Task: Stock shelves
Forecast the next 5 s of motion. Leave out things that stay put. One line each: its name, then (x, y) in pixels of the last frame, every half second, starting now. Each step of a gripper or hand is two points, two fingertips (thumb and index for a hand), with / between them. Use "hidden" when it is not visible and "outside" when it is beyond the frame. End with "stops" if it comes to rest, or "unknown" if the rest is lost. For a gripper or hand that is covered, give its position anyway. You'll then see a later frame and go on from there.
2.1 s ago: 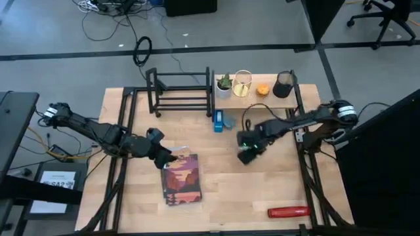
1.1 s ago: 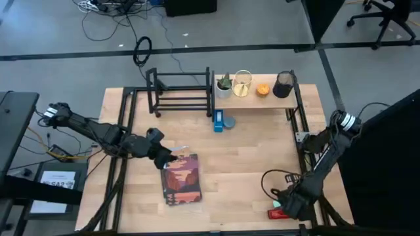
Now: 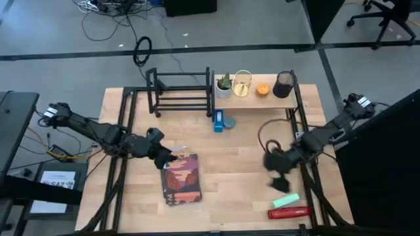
round blue-grey container: (228, 123) (228, 123) (228, 123) (228, 123) (228, 123) (228, 123) (229, 125) (237, 139) hidden hidden hidden
right gripper: (266, 168)/(268, 186) (245, 137)/(238, 148) (240, 131)/(232, 141) (237, 123)/(229, 134) (235, 118)/(227, 131) (231, 117)/(224, 130) (231, 119)/(224, 131) (239, 134)/(231, 145) (253, 151)/(249, 162) (269, 168)/(268, 179) (284, 185)/(288, 196)

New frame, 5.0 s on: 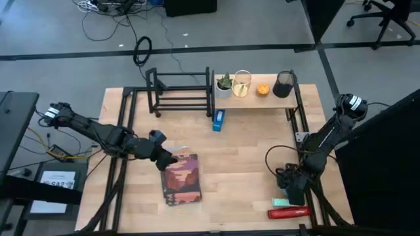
blue tape dispenser: (219, 120) (219, 120) (219, 120) (219, 120) (220, 120) (220, 121) (220, 124) (221, 128) (223, 136) (226, 146) (230, 149)
left gripper: (173, 155)/(178, 161) (187, 145)/(192, 154) (201, 136)/(205, 148) (215, 126)/(219, 138) (219, 120)/(222, 132) (216, 117)/(218, 128) (217, 120)/(219, 129) (219, 123)/(220, 132) (221, 132)/(222, 141) (225, 142)/(224, 150) (230, 144)/(229, 153)
right gripper: (284, 185)/(288, 196) (273, 171)/(273, 183) (261, 157)/(258, 170) (260, 156)/(255, 167) stops

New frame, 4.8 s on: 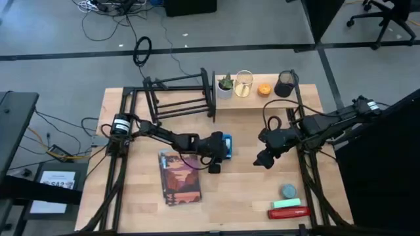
blue tape dispenser: (226, 147) (235, 151) (243, 161) (244, 163) (244, 163) (256, 167) (279, 172) (287, 175) stops
left gripper: (226, 143)/(225, 151) (237, 147)/(234, 156) (233, 142)/(231, 158) (218, 135)/(218, 152) (211, 139)/(211, 155) (209, 140)/(209, 155) (209, 138)/(209, 153) (206, 134)/(208, 149) (202, 130)/(205, 144) (199, 126)/(202, 139) (199, 124)/(201, 138)
right gripper: (257, 156)/(253, 165) (258, 157)/(255, 167) (254, 153)/(256, 168) (243, 157)/(255, 167) (238, 161)/(250, 163) (252, 162)/(260, 170) (277, 167)/(280, 177) (282, 165)/(283, 176) (273, 155)/(272, 166) (267, 131)/(263, 141) (274, 91)/(269, 99)

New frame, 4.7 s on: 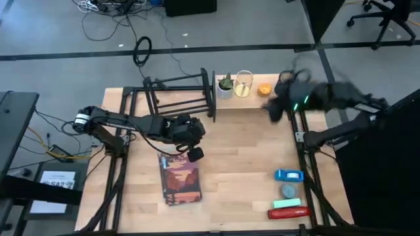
thin grey pen: (245, 87) (245, 87) (245, 87) (245, 87) (244, 87) (241, 85) (239, 82) (236, 84) (229, 113) (218, 153) (210, 163)
left gripper: (199, 126)/(201, 140) (199, 123)/(201, 137) (200, 121)/(201, 134) (201, 121)/(201, 134) (201, 121)/(202, 134) (201, 121)/(202, 134) (201, 121)/(202, 134) (197, 117)/(200, 130) (190, 109)/(194, 122) (187, 107)/(191, 120) (187, 110)/(191, 123)
right gripper: (269, 98)/(261, 107) (277, 86)/(275, 94) (285, 73)/(288, 81) (254, 77)/(252, 85) (245, 82)/(243, 87) (244, 78)/(242, 82) (243, 71)/(241, 75) (241, 70)/(240, 74) (231, 99)/(230, 102) (215, 140)/(215, 142) (207, 148)/(207, 150)

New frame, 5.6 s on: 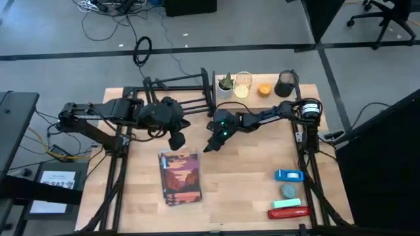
left gripper: (187, 111)/(191, 124) (188, 110)/(192, 123) (191, 111)/(195, 118) (194, 113)/(198, 115) stops
right gripper: (207, 141)/(203, 151) (225, 137)/(223, 143) (262, 99)/(263, 106) (286, 76)/(289, 83) (286, 77)/(291, 82) (287, 93)/(291, 99) (285, 98)/(289, 104) (283, 96)/(288, 101) (285, 104)/(289, 110) (287, 124)/(290, 130) (298, 111)/(301, 117)

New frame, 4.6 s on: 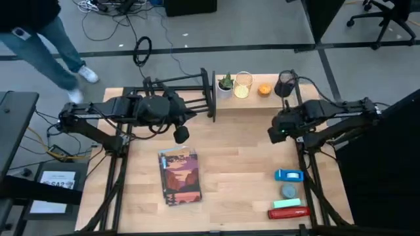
right gripper: (287, 128)/(290, 134) (301, 106)/(304, 113) (308, 92)/(311, 99) (306, 91)/(310, 97) (311, 91)/(314, 98) (300, 90)/(302, 96) (293, 85)/(296, 93) (291, 82)/(294, 90) (290, 81)/(293, 88) stops
human hand: outside outside outside (39, 2)/(36, 7) (45, 1)/(43, 5) (31, 1)/(29, 5) outside outside outside outside (43, 28)/(41, 33)

